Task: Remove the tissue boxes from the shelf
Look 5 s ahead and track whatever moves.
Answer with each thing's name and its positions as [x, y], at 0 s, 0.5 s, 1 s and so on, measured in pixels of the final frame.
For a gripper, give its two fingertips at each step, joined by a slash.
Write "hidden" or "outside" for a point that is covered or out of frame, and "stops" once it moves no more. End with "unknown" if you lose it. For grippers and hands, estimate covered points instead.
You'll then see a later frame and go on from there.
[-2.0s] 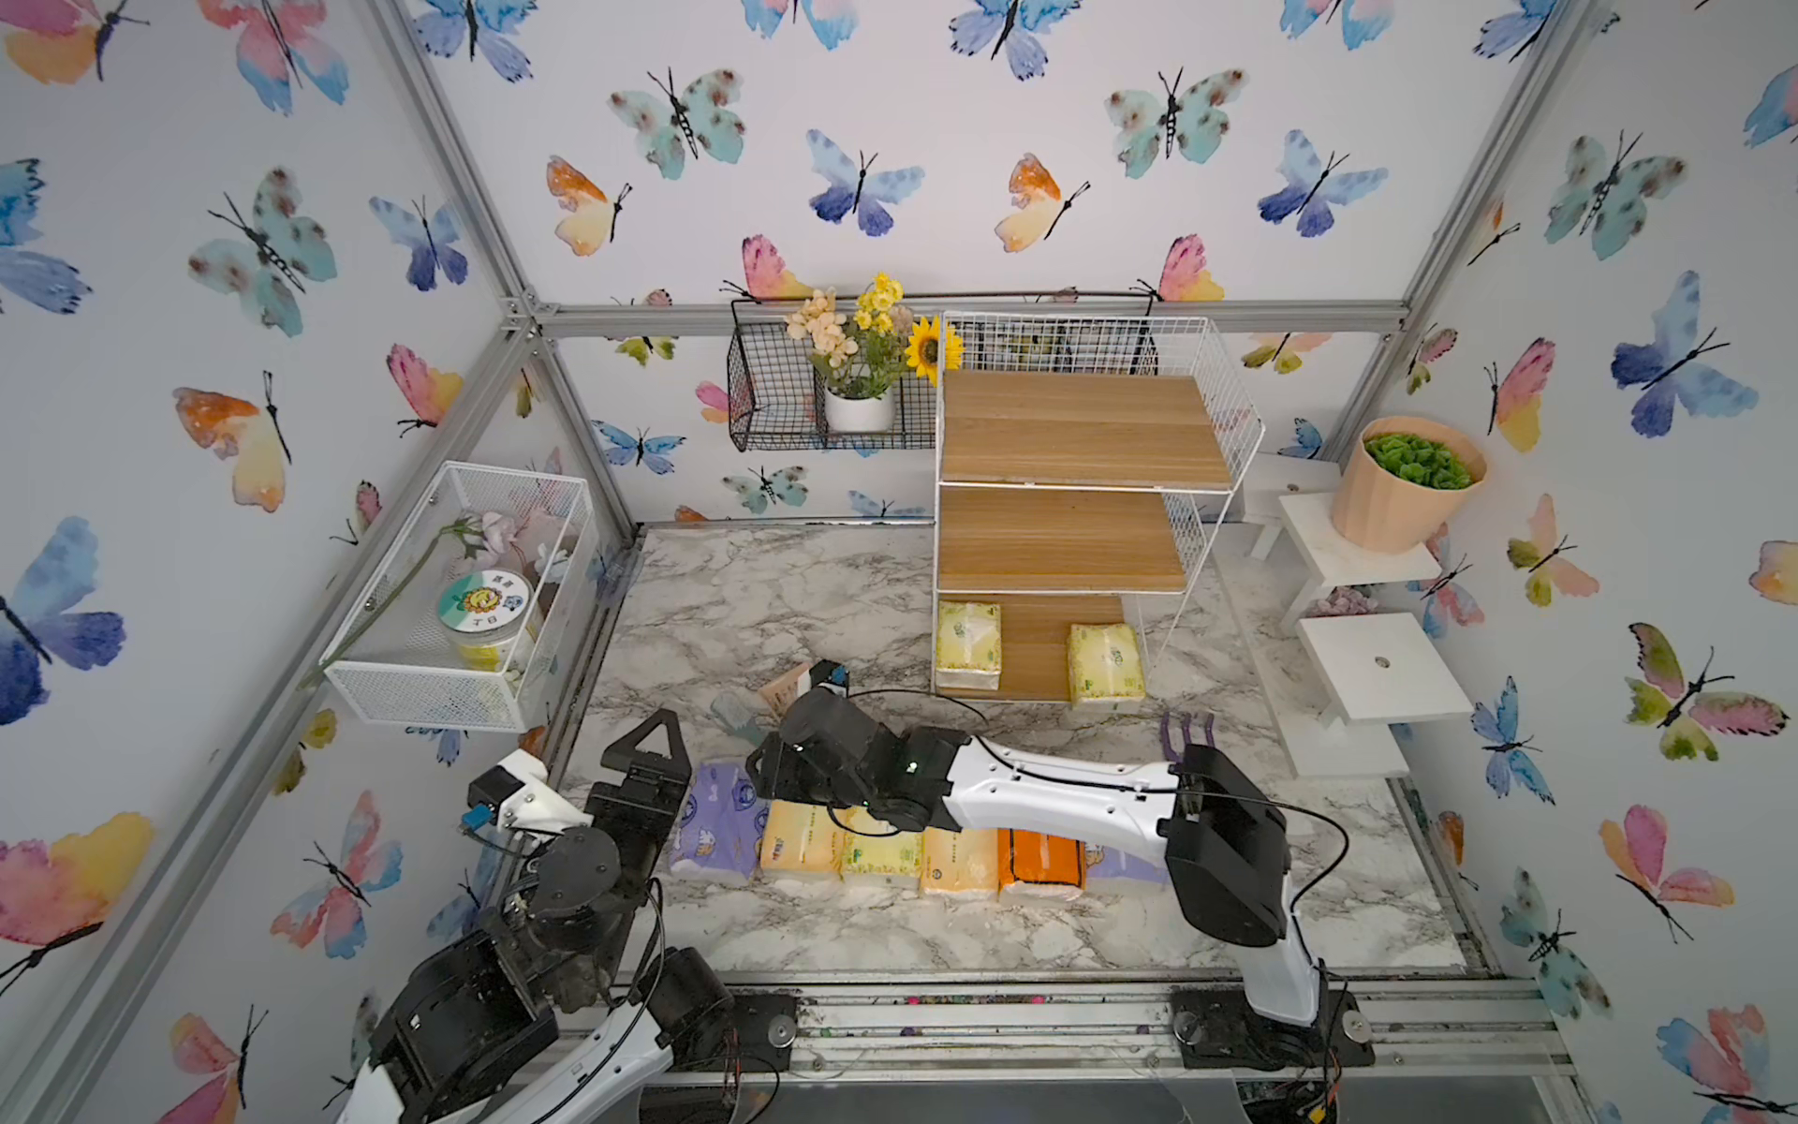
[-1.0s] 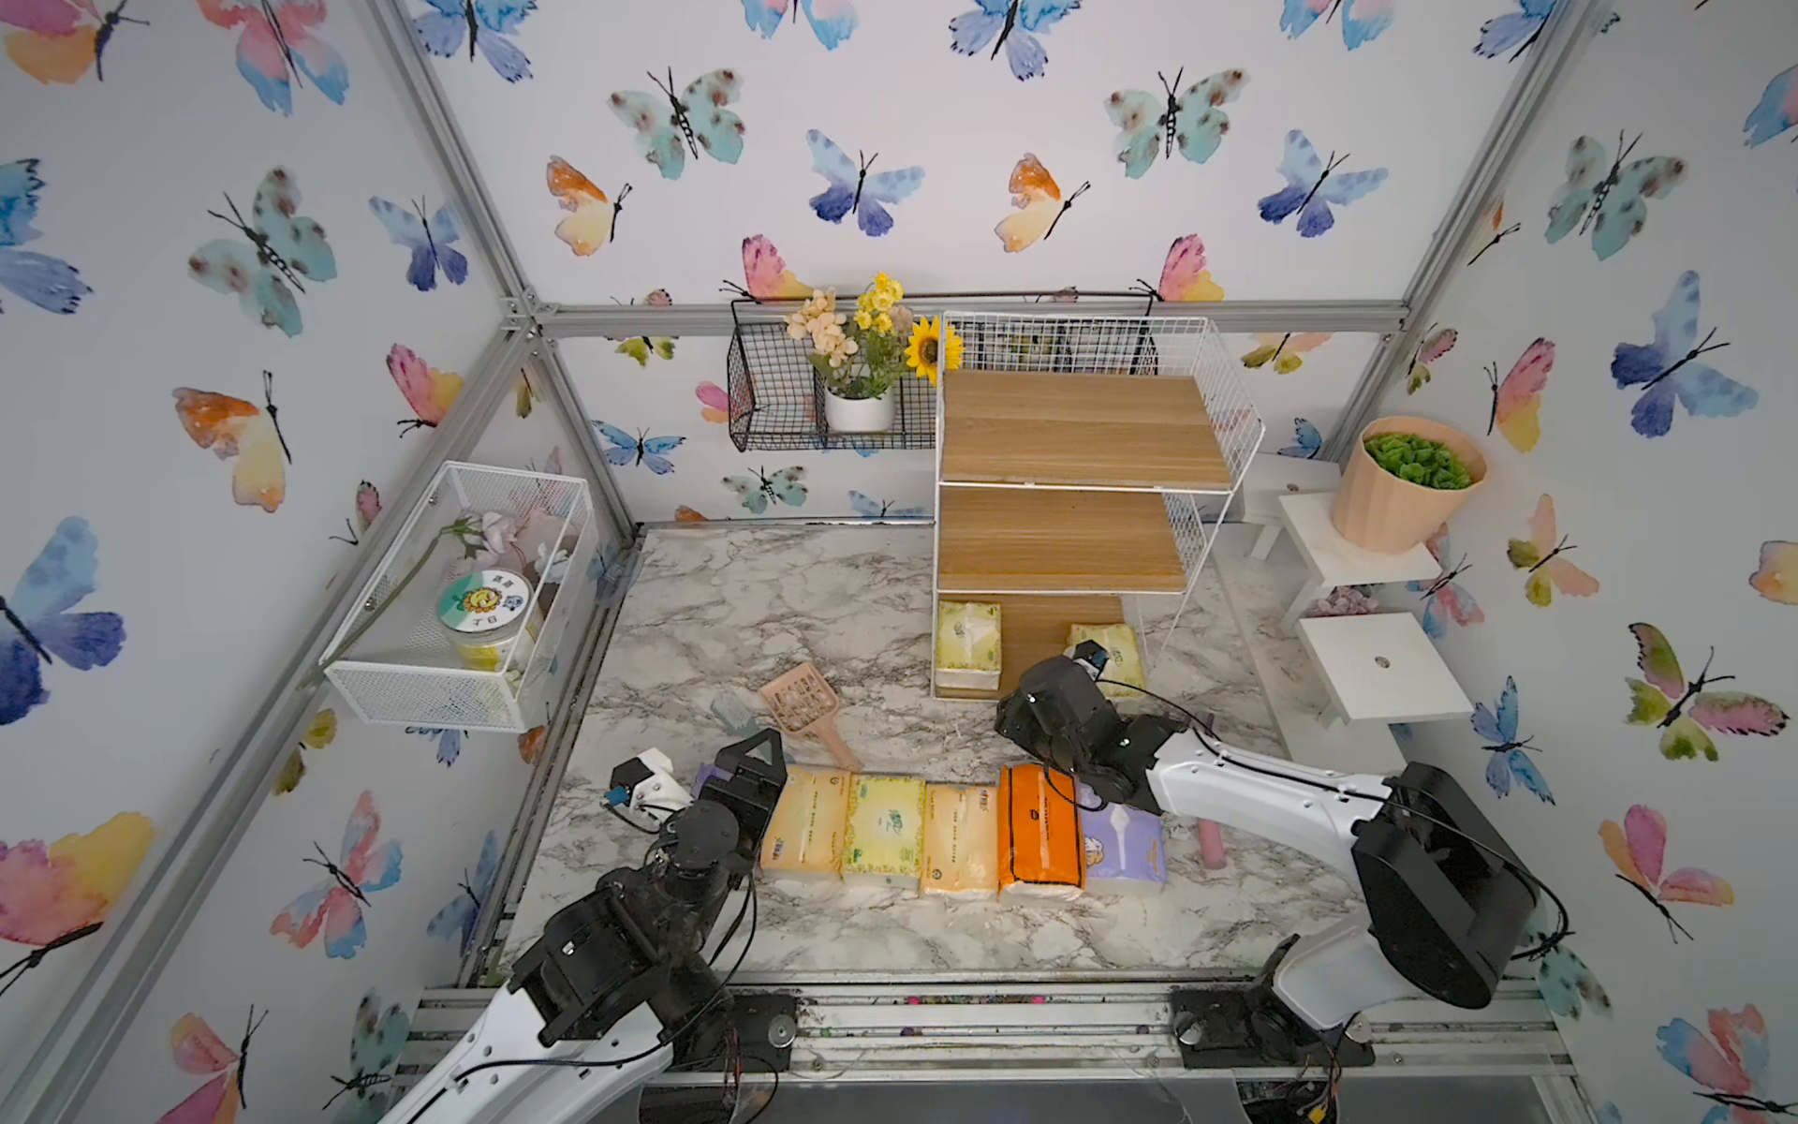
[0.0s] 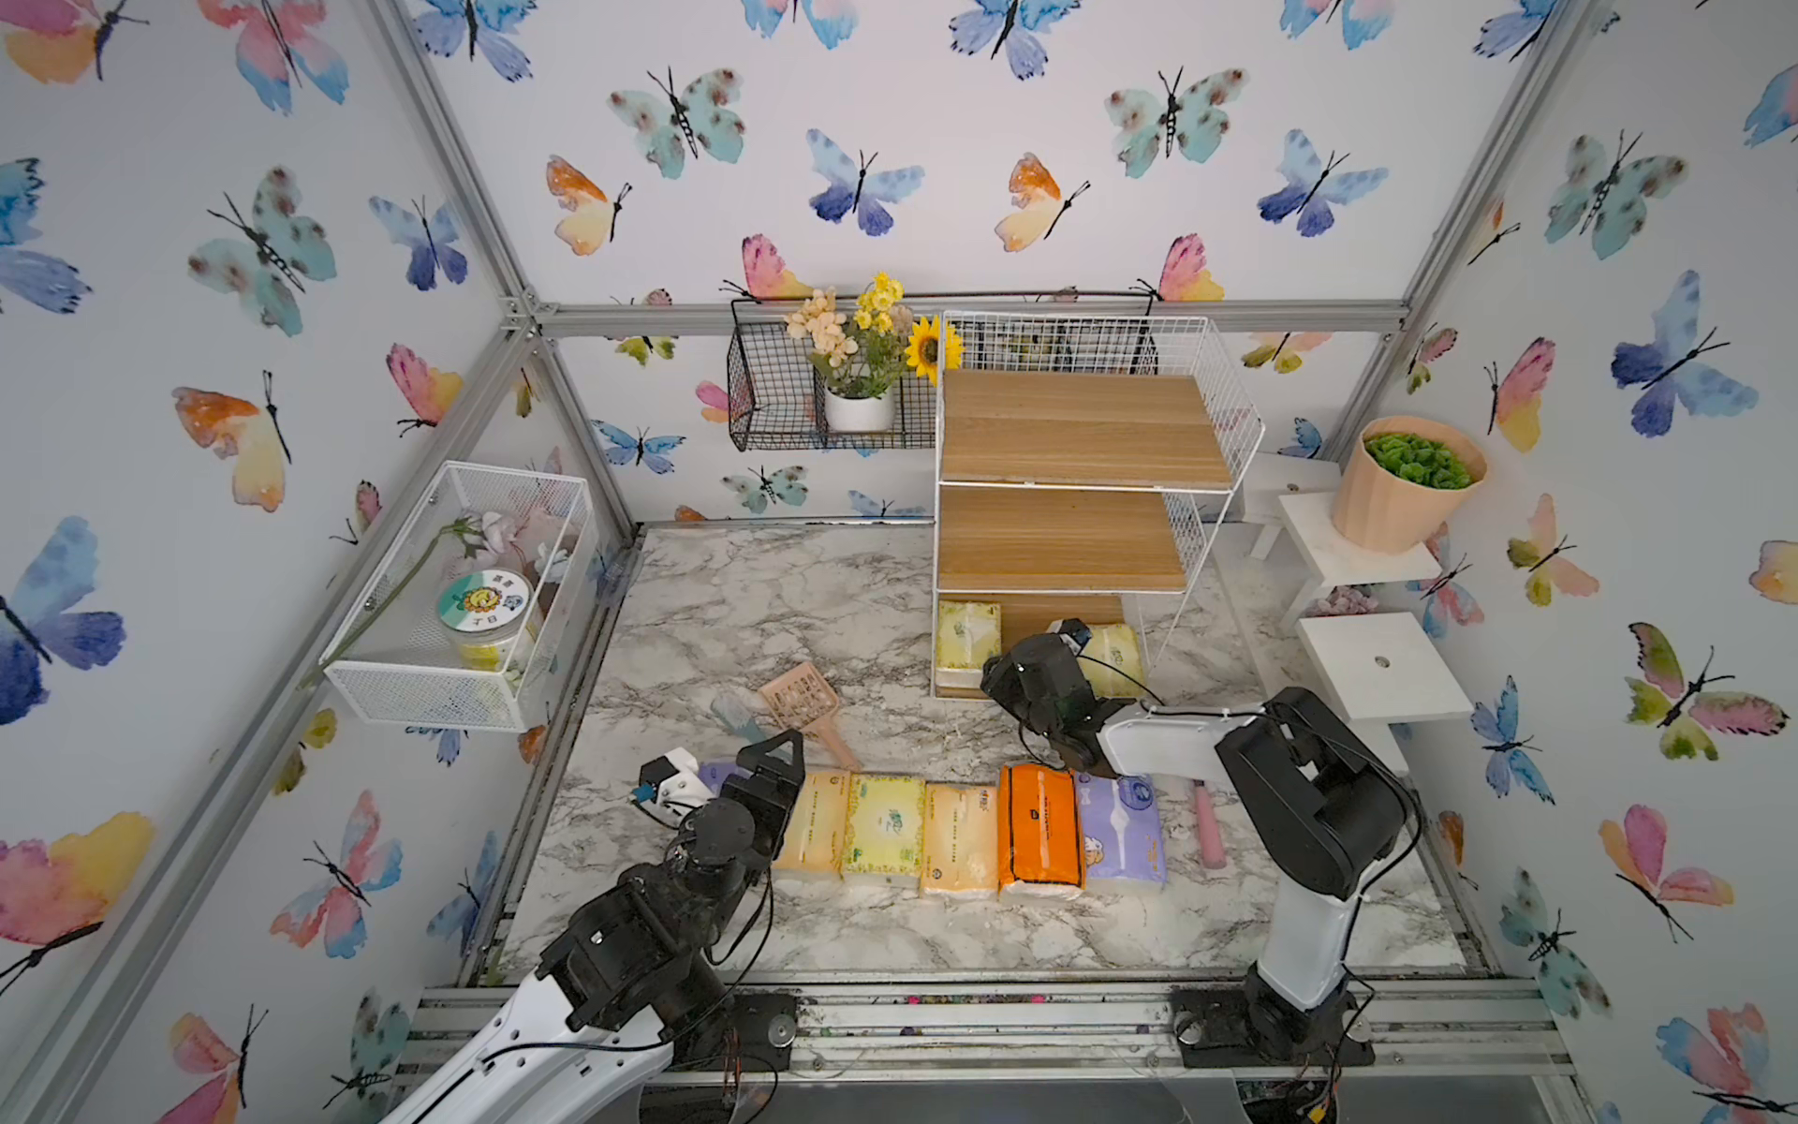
yellow tissue pack: [969, 643] [969, 645] [969, 646] [987, 662] [1002, 677] [1006, 680] [1004, 678] [1008, 670] [1034, 701] [1150, 765] [1238, 814]
robot's left gripper: [781, 787]/[799, 736] [790, 788]/[808, 737] [824, 782]/[844, 730] [847, 779]/[864, 724] [875, 758]/[887, 700] [947, 728]/[960, 675] [979, 718]/[987, 667] [994, 677]/[997, 657] [998, 688]/[1006, 672] [1130, 769]/[1148, 760] [1213, 835]/[1237, 830]
robot's right gripper: [988, 661]/[1009, 680] [990, 655]/[997, 661] [995, 655]/[997, 657] [1015, 665]/[1017, 667] [1037, 677]/[1039, 679] [1043, 685]/[1044, 687] [1041, 673]/[1042, 675] [1049, 673]/[1050, 677] [1097, 660]/[1120, 693] [1252, 591]/[1285, 625] [1303, 636]/[1334, 673]

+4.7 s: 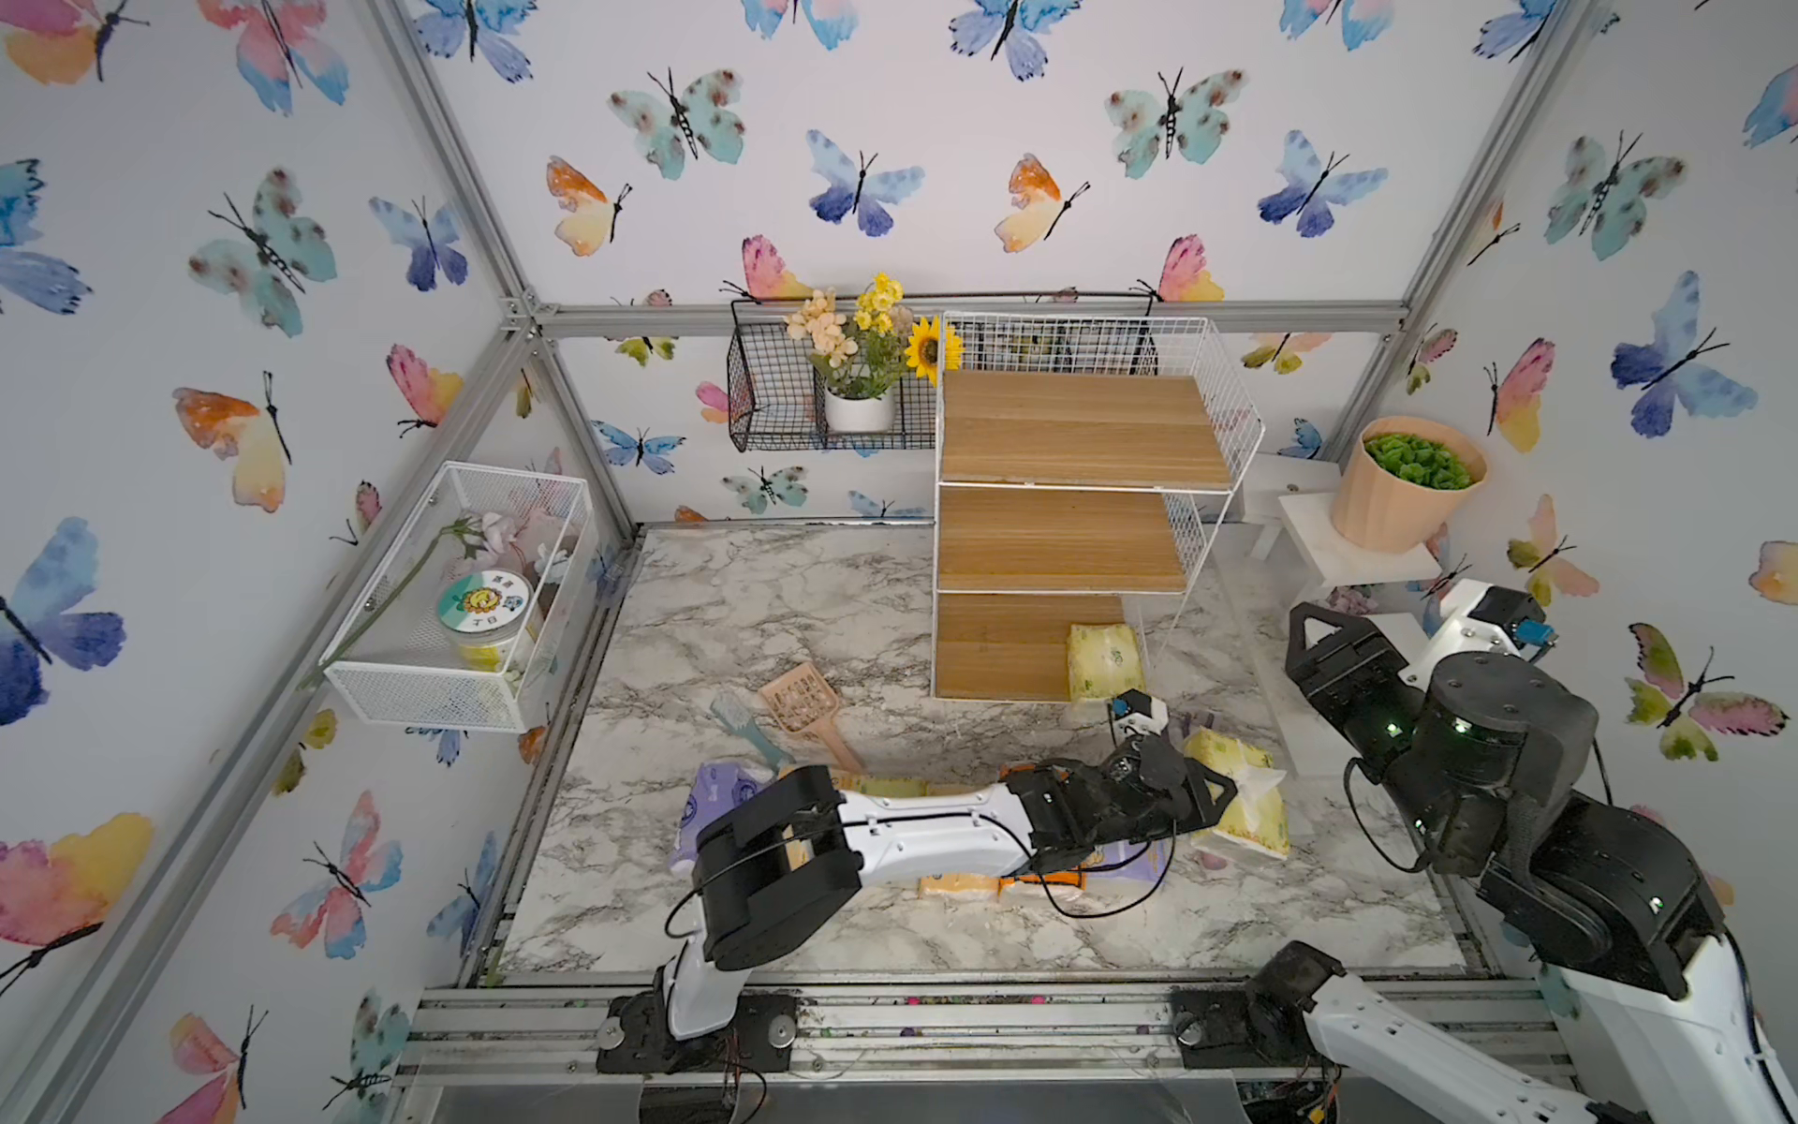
yellow tissue pack: [1233, 792] [1242, 833] [1247, 857] stops
yellow tissue pack: [1104, 663] [1104, 663] [1104, 663] [1104, 663] [1104, 663] [1104, 663] [1104, 663] [1104, 663] [1104, 661] [1085, 673] [1072, 688]
robot's left gripper: [1210, 792]/[1231, 786] [1197, 835]/[1240, 826] [1122, 806]/[1185, 785] [974, 714]/[1015, 680] [1007, 721]/[1045, 699] [1056, 716]/[1094, 699] [1069, 708]/[1095, 696] [1065, 697]/[1086, 685] [1078, 685]/[1079, 684] [1063, 699]/[1064, 698] [1050, 703]/[1052, 702]
robot's right gripper: [1290, 605]/[1323, 640] [1311, 652]/[1339, 689] [1287, 679]/[1317, 715] [1165, 734]/[1193, 759] [1135, 740]/[1163, 770] [1186, 684]/[1212, 714] [1207, 695]/[1232, 724] [1203, 695]/[1228, 725] [1192, 695]/[1218, 724] [1144, 705]/[1176, 738] [1116, 690]/[1146, 734]

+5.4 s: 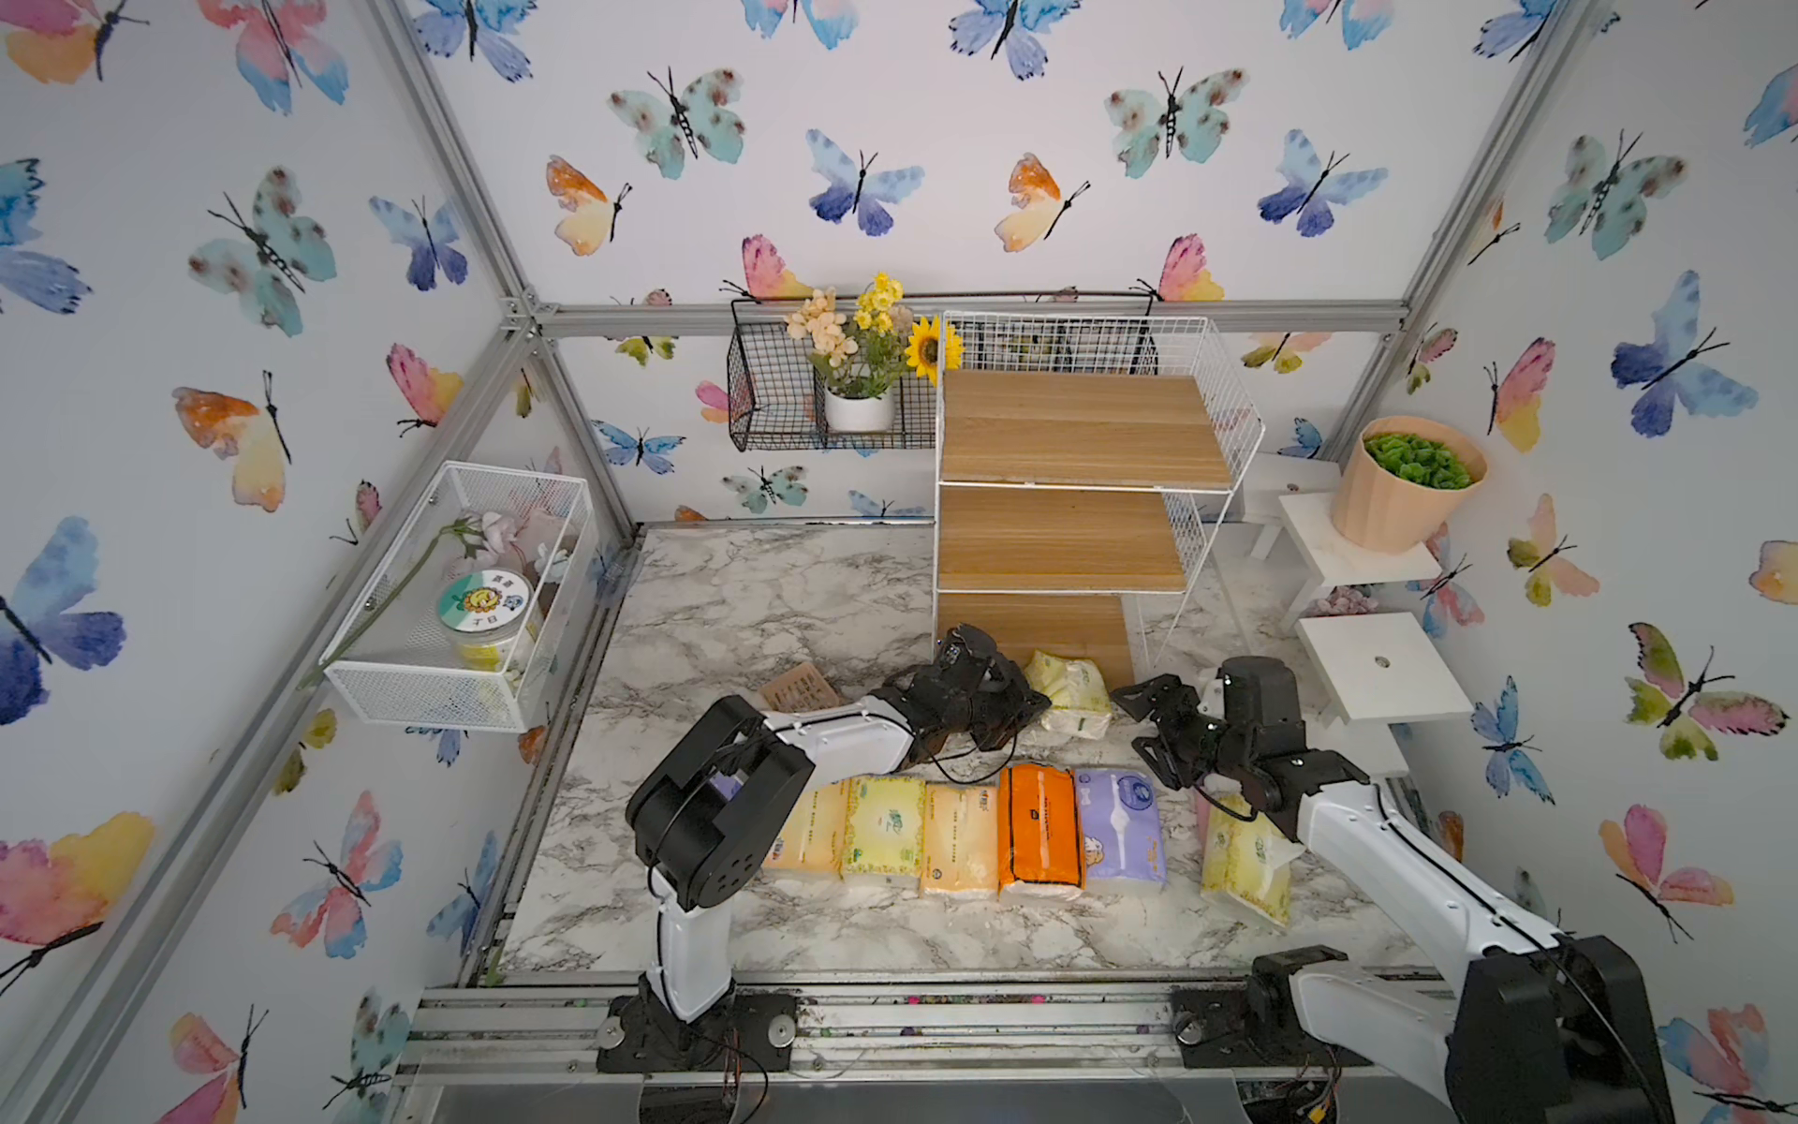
yellow tissue pack: [1068, 697] [1070, 697] [1068, 700] [1068, 691] [1072, 708] [1035, 709] [940, 695] [899, 629] [882, 628] [865, 627] [839, 665]
robot's left gripper: [1047, 702]/[1048, 701] [1052, 700]/[1053, 698] [1048, 707]/[1049, 705] [1036, 722]/[1053, 688] [978, 729]/[994, 680] [864, 719]/[867, 662] [812, 714]/[805, 658] [847, 659]/[837, 610] [859, 644]/[853, 614] [845, 625]/[846, 613] [823, 659]/[832, 651]
robot's right gripper: [1111, 694]/[1132, 742] [1093, 691]/[1104, 739] [1087, 690]/[1093, 724] [1088, 686]/[1092, 704] [1098, 707]/[1105, 722] [1055, 715]/[1062, 725] [972, 689]/[978, 697] [924, 623]/[928, 633] [905, 625]/[909, 635] [917, 637]/[942, 664] [1004, 649]/[1045, 669]

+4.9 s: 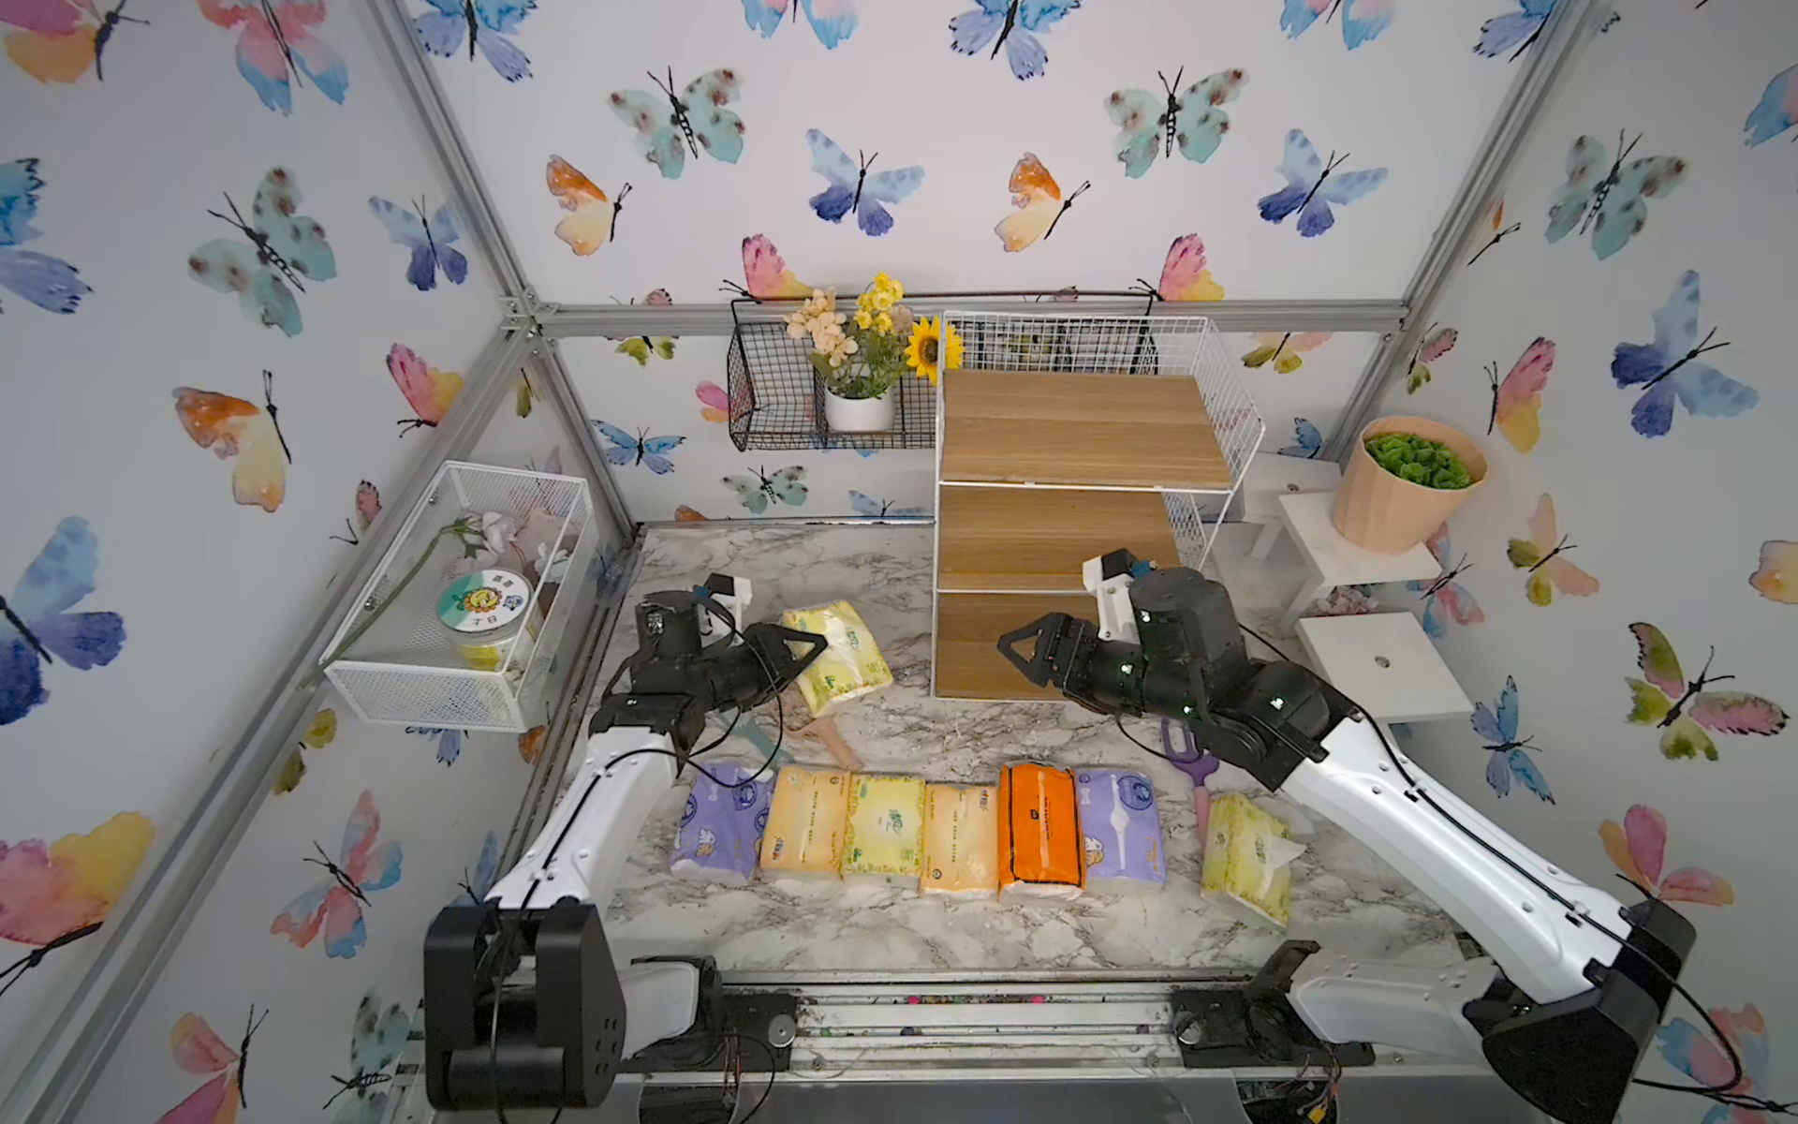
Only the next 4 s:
yellow tissue pack: [834, 658] [865, 690] [887, 708] stops
robot's left gripper: [816, 649]/[824, 640] [857, 671]/[867, 666] [874, 701]/[895, 692] [810, 672]/[866, 652] [701, 699]/[769, 667] [626, 718]/[700, 687] [641, 732]/[715, 709] [694, 706]/[766, 702] [687, 698]/[760, 689]
robot's right gripper: [998, 644]/[1037, 665] [1033, 642]/[1075, 663] [1068, 648]/[1109, 673] [1107, 677]/[1151, 712] [1202, 662]/[1257, 693] [1196, 678]/[1263, 693] [1176, 697]/[1247, 704] [1180, 685]/[1252, 692] [1180, 683]/[1253, 691]

